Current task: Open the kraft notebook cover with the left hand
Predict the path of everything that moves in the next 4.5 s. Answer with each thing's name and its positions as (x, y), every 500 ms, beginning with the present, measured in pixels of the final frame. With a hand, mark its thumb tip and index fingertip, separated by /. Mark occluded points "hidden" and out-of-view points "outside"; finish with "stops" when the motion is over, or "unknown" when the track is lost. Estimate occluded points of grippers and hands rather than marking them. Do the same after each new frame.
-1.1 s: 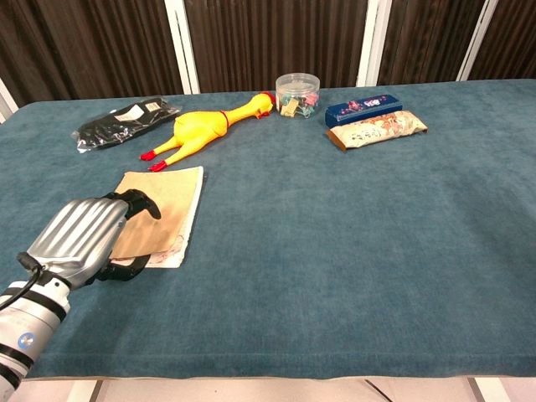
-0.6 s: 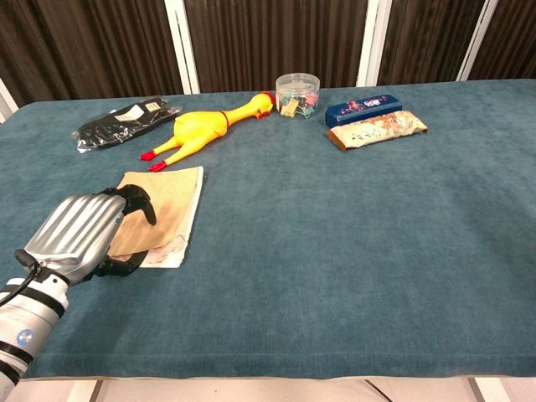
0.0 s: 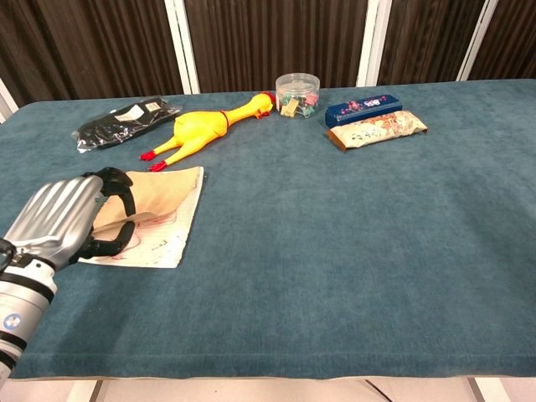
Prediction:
kraft spiral notebook: (146, 219) (124, 215) (110, 212) (96, 196) (88, 183) (88, 186) (91, 198) stops
left robot hand: (131, 223)/(131, 214) (87, 218)/(76, 200) (62, 202)/(48, 181) (41, 182)/(23, 158) (15, 180)/(0, 153) (17, 190)/(4, 147) (20, 185)/(13, 124) (11, 151)/(0, 105) outside outside

